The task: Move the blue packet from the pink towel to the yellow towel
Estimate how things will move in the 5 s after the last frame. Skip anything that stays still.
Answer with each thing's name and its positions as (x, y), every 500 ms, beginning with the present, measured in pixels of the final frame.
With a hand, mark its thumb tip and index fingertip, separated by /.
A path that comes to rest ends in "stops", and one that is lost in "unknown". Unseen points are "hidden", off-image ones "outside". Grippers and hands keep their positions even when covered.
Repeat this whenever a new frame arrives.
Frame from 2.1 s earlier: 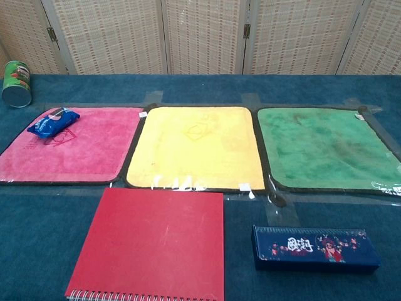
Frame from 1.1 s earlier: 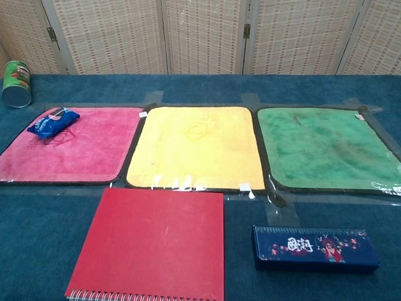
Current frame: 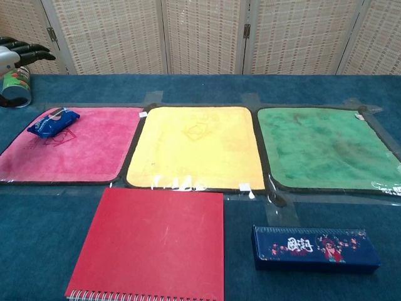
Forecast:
blue snack packet: (54, 123) (54, 123) (54, 123) (54, 123) (56, 123) (72, 121) (86, 120) (86, 120) (86, 120) (91, 121) (97, 121)
five-fingered robot hand: (26, 100)/(55, 59) (20, 108)/(52, 73) (24, 118)/(56, 86) (30, 122)/(62, 92) (39, 124)/(72, 96) (64, 121)/(97, 91) (81, 117)/(112, 84) (71, 116)/(101, 83) (69, 123)/(98, 93) (85, 123)/(114, 96) (104, 119)/(130, 95)

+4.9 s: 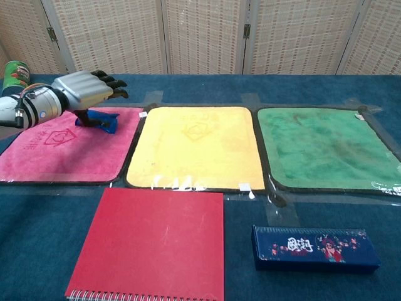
blue snack packet: (97, 121) (97, 121) (97, 121) (97, 122) (100, 130) (103, 140) (103, 140) (103, 140) (103, 140) (123, 142) (146, 144)
five-fingered robot hand: (101, 122)/(128, 97) (116, 105)/(140, 87) (92, 103)/(115, 95) (88, 109)/(109, 108) (98, 117)/(117, 123) (97, 121)/(121, 121) (78, 120)/(110, 92) (70, 134)/(107, 103) (75, 139)/(110, 110) (100, 137)/(136, 107) (129, 132)/(167, 100)

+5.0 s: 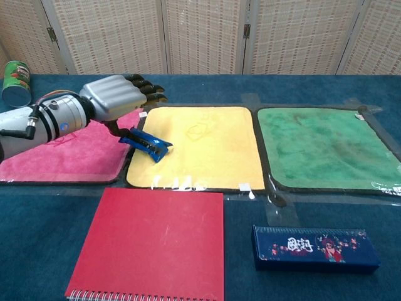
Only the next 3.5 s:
blue snack packet: (146, 144) (153, 148) (156, 150) (156, 150) (172, 150) (188, 153) (191, 155) (187, 157)
five-fingered robot hand: (129, 132)/(167, 100) (130, 130)/(168, 95) (125, 144)/(164, 111) (133, 149)/(170, 117) (154, 144)/(190, 112) (175, 140)/(211, 106) (167, 123)/(197, 81) (138, 100)/(160, 54)

